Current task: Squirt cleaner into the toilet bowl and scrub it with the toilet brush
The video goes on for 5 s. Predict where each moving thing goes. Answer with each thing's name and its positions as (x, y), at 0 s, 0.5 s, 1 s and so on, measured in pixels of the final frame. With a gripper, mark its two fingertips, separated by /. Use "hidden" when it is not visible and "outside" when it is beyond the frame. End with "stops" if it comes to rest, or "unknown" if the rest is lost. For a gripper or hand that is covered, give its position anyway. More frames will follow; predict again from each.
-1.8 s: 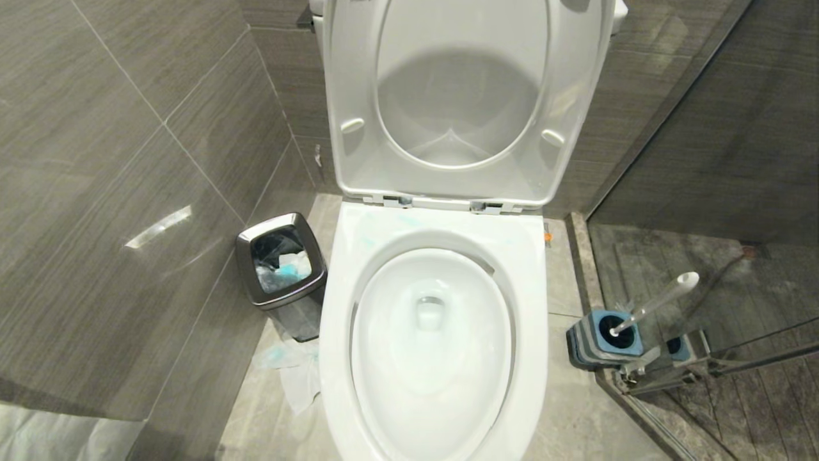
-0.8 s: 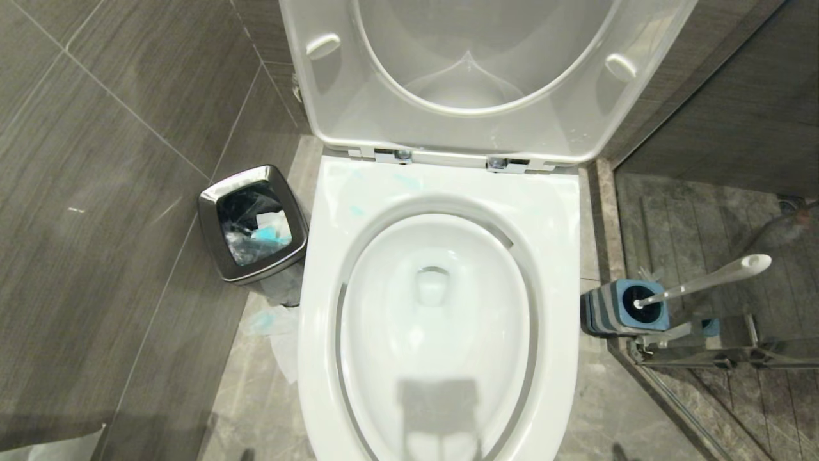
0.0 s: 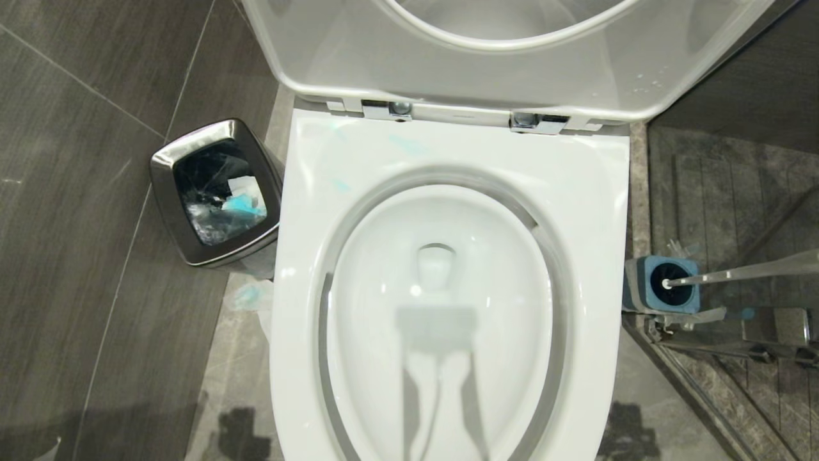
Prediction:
robot's right gripper: outside outside outside outside outside outside (697, 276)/(698, 276) (633, 261)/(634, 261) (614, 265)/(615, 265) (590, 267)/(619, 264) (575, 262)/(621, 257)

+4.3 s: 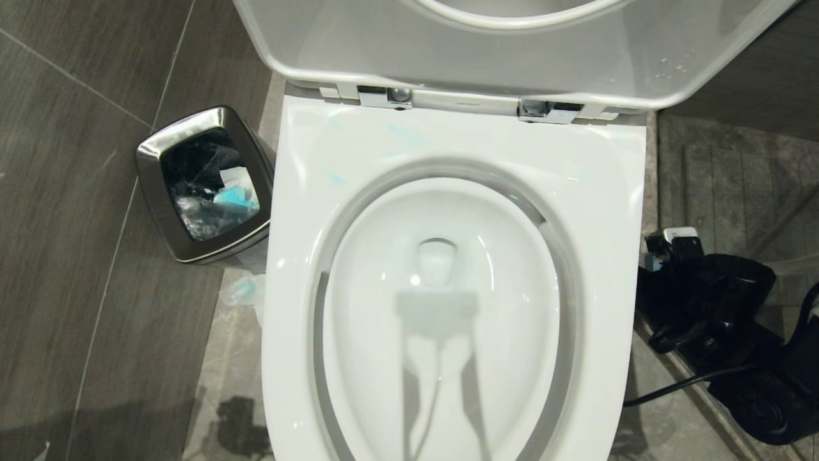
robot's right gripper: (603, 267)/(616, 267) (581, 256)/(621, 252) (574, 259)/(624, 257) (561, 232)/(612, 232) (551, 214)/(601, 214) (537, 192)/(586, 191) (529, 191)/(578, 188) (539, 178)/(589, 175) (540, 178)/(590, 175) (538, 172)/(588, 170) (532, 175)/(581, 172)

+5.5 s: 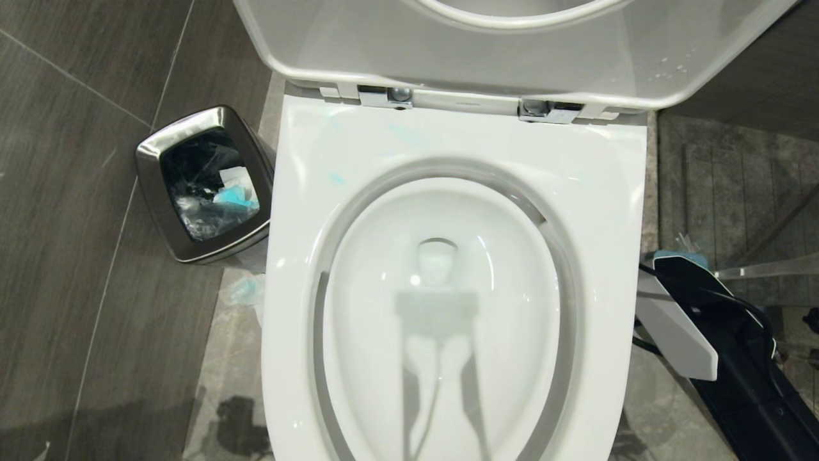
white cleaner bottle with orange cap: hidden hidden hidden hidden hidden hidden (644, 137) (705, 102) (756, 101) (788, 125) (805, 159)
robot's right gripper: (530, 176)/(579, 173) (534, 169)/(583, 165) (543, 169)/(574, 166) (551, 168)/(576, 165) (560, 158)/(586, 157) (569, 156)/(596, 155) (600, 138)/(631, 137) (662, 103)/(702, 102) (741, 78)/(794, 75) outside outside

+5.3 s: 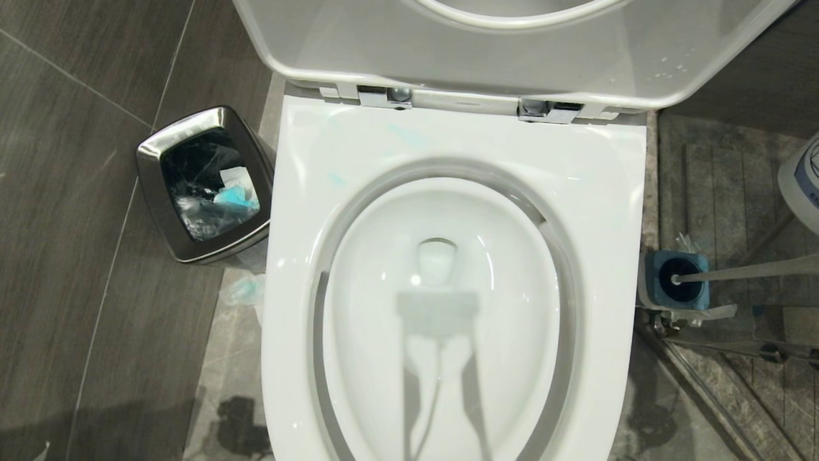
white cleaner bottle with orange cap: (814, 177) (814, 196) (816, 206) hidden (810, 220) (807, 214) (784, 174) (737, 154) (684, 164) (641, 167) (613, 169)
robot's right gripper: outside outside outside outside outside outside outside (702, 159)/(750, 136) (650, 187)/(690, 160) (617, 183)/(653, 152) (595, 196)/(623, 158)

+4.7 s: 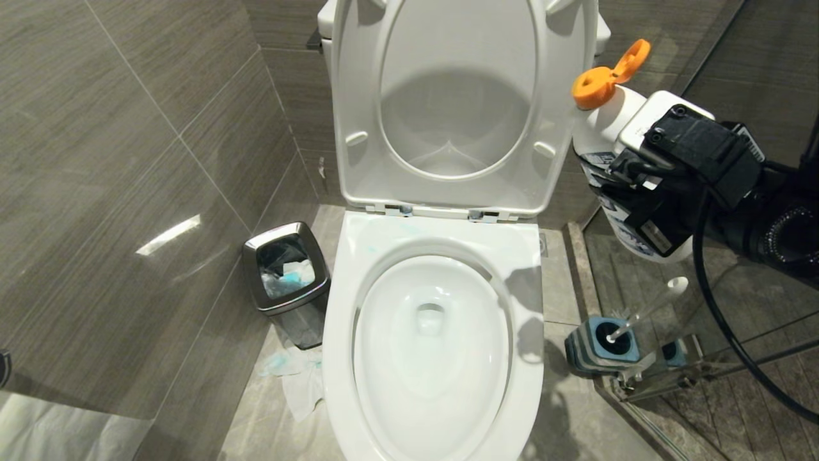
white cleaner bottle with orange cap: (627, 166) (611, 172) (606, 177) (604, 171) (599, 160) (596, 144) (594, 130) (581, 128) (566, 128) (551, 128) (564, 130)
robot's right gripper: (608, 185)/(642, 151) (596, 202)/(620, 163) (597, 199)/(614, 158) (589, 182)/(600, 140) (582, 180)/(585, 140) (580, 165)/(580, 125) (579, 152)/(576, 113) (569, 152)/(565, 114) (541, 146)/(538, 107) (514, 145)/(513, 103) (542, 153)/(542, 107)

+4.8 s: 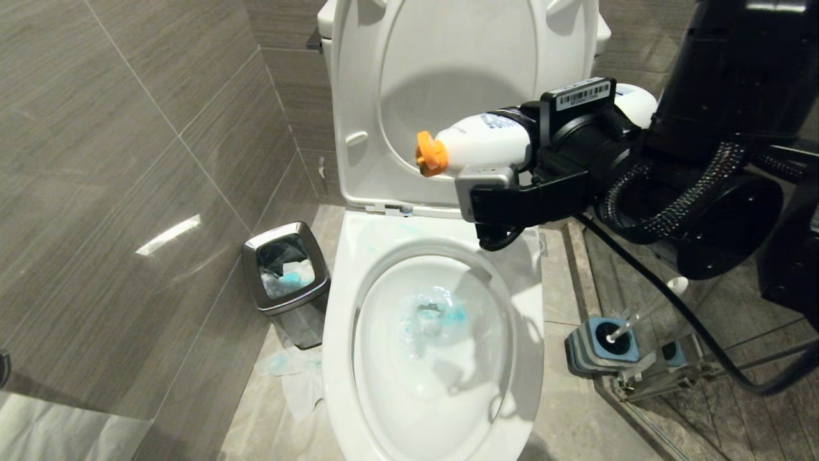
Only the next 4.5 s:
white cleaner bottle with orange cap: (548, 129) (586, 132) (605, 131) (599, 134) (592, 134) (592, 134) (601, 108) (583, 117) (568, 121) (548, 127)
robot's right gripper: (527, 150)/(527, 106) (566, 152)/(568, 105) (582, 150)/(586, 102) (582, 155)/(579, 110) (576, 158)/(569, 115) (574, 158)/(568, 116) (578, 130)/(581, 82) (569, 133)/(588, 85) (550, 147)/(582, 107) (513, 157)/(550, 127)

